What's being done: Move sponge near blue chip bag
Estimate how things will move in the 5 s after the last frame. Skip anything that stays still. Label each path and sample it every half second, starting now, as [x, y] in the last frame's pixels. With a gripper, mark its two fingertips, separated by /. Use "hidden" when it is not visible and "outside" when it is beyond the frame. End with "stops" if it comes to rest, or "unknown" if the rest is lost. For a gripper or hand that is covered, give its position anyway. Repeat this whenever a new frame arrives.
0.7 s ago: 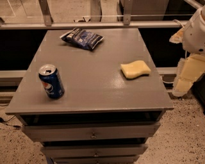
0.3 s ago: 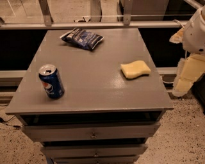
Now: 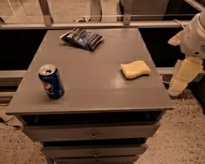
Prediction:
yellow sponge: [135, 70] [135, 70] [135, 70] [135, 70] [135, 70] [135, 67] [136, 62] [136, 57] [134, 55] [131, 50] [125, 42]
robot gripper: [172, 94]/[169, 43] [159, 88]/[160, 45] [148, 84]/[151, 46] [140, 82]/[144, 48] [135, 81]/[139, 53] [132, 75]/[134, 57] [133, 69]/[135, 53] [134, 64]/[135, 49] [132, 62]/[133, 47] [129, 57]/[130, 43] [123, 48]/[124, 35]

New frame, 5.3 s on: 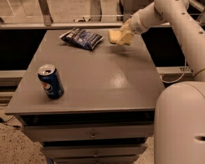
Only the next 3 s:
yellow sponge: [120, 37] [113, 38] [108, 39] [109, 38] [109, 39] [109, 41] [109, 43]
robot gripper: [118, 44]/[119, 30] [111, 44]/[113, 31] [106, 45]/[108, 32] [106, 45]/[109, 30] [110, 46]/[115, 26] [117, 46]/[123, 22] [124, 47]/[132, 17]

